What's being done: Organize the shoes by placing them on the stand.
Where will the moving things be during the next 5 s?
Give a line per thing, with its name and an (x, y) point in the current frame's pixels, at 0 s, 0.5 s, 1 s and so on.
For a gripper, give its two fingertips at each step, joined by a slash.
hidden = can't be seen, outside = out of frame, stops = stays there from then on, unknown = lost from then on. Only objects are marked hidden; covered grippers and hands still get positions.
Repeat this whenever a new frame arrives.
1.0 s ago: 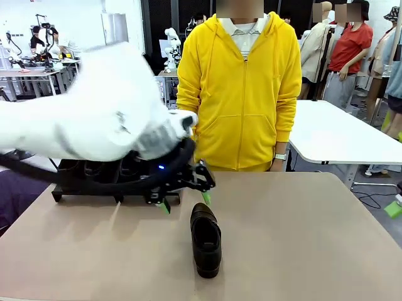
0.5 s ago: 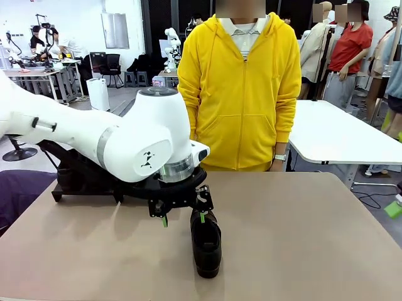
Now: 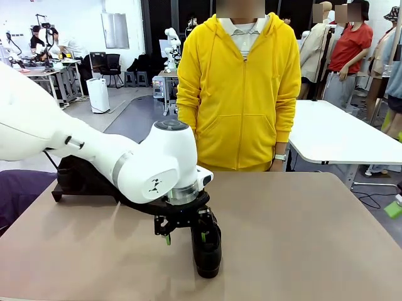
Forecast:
black leather shoe: (206, 240) (206, 240) (205, 240) (205, 235) (202, 204) (178, 169) (171, 170) (164, 157) (159, 151) (159, 151) (166, 159)
robot's left gripper: (203, 239)/(172, 241) (203, 238)/(175, 238) (194, 238)/(182, 238) (191, 236)/(190, 236) (199, 197)/(198, 197) (157, 166)/(155, 166) (160, 169)/(159, 169) (153, 161)/(152, 161) (142, 147)/(141, 147) (151, 153)/(150, 153) (155, 159)/(154, 159)

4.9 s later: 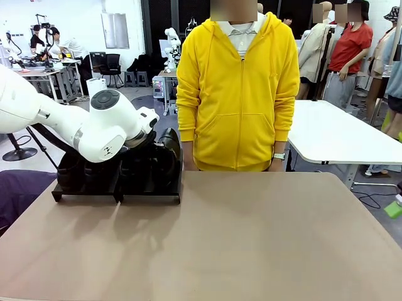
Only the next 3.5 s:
robot's left gripper: (155, 159)/(154, 160) (157, 158)/(154, 158) (163, 152)/(149, 154) (180, 135)/(156, 137) (229, 159)/(201, 159) (101, 190)/(80, 191) (27, 207)/(8, 212) (38, 213)/(18, 216)

